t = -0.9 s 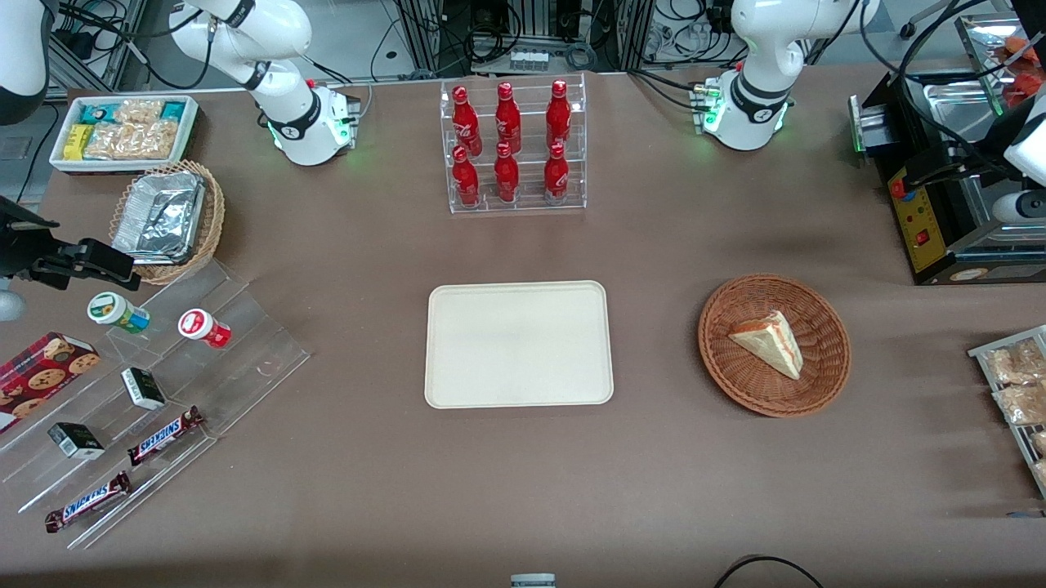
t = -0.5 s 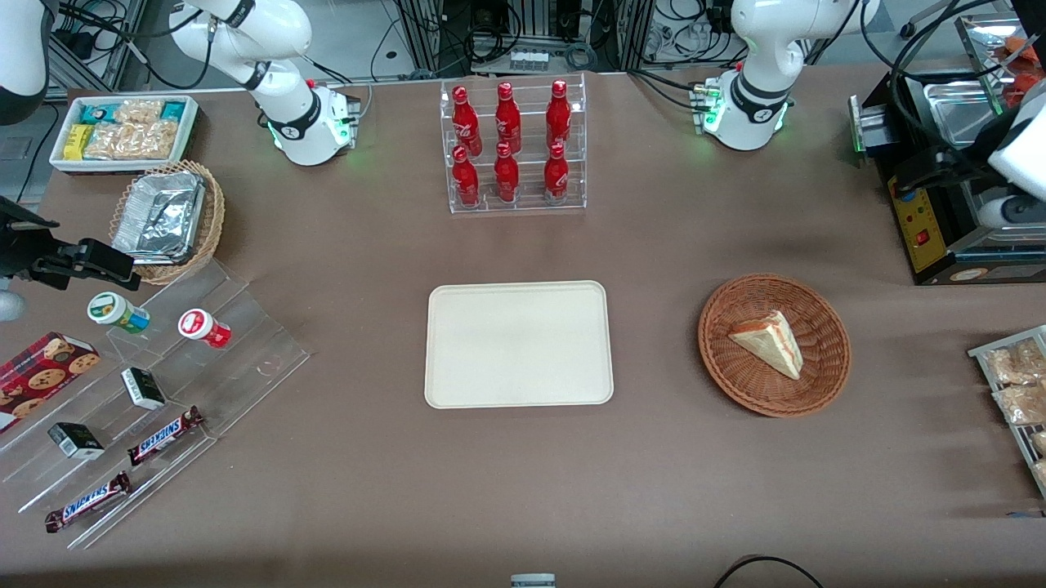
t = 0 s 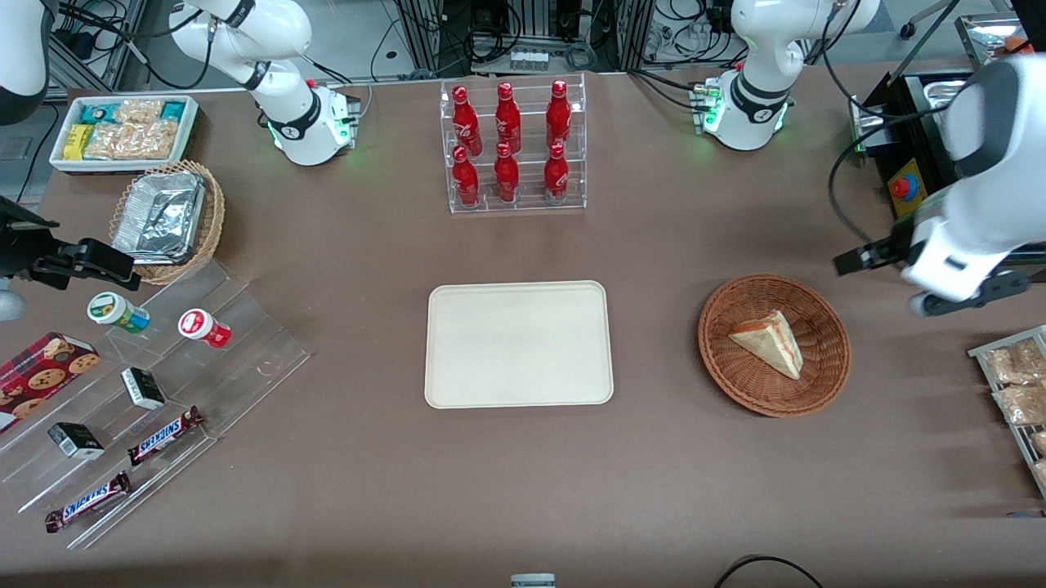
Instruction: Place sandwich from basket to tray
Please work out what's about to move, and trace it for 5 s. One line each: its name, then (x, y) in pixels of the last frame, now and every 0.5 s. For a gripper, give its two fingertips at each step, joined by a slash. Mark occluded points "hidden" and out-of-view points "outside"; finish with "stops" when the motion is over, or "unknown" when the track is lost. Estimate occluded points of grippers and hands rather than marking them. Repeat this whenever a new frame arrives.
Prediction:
triangular sandwich: (771, 343) (771, 343) (771, 343) (772, 343) (773, 345) (769, 332) (740, 317) (622, 318) (544, 336) (517, 340) (513, 340)
gripper: (840, 270)/(895, 253) (785, 322)/(818, 289) (764, 333)/(791, 301) (756, 339)/(783, 308) (762, 334)/(773, 320) (772, 320)/(777, 315) (724, 286)/(731, 282) (607, 280)/(613, 277) (527, 307)/(534, 305) (511, 311)/(517, 311) (508, 310)/(514, 310)

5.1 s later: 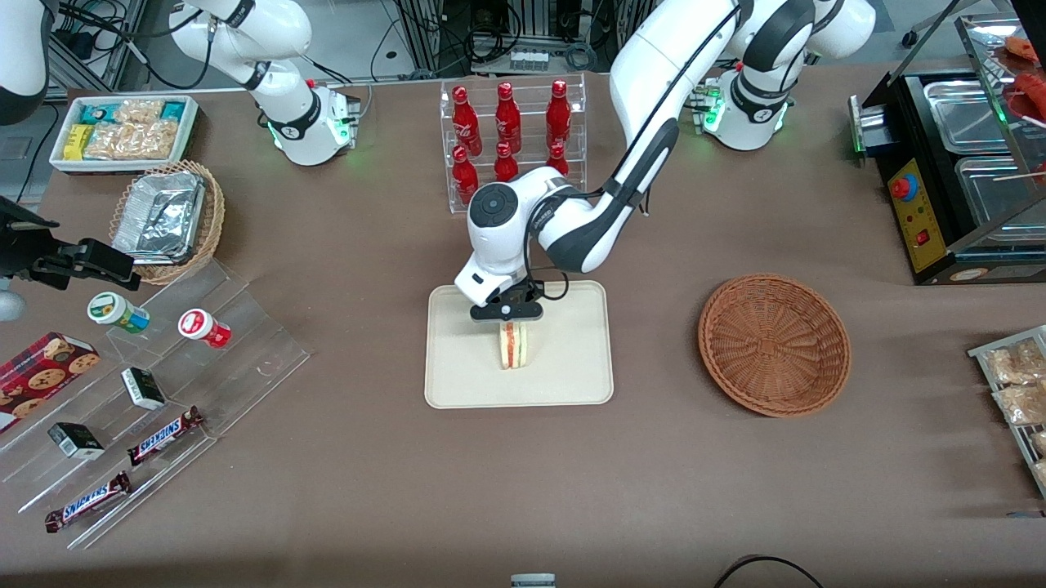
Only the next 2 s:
gripper: (510, 311)/(516, 310) (509, 313)/(521, 312) (498, 306)/(544, 298) (619, 277)/(673, 253) (753, 245)/(816, 226)

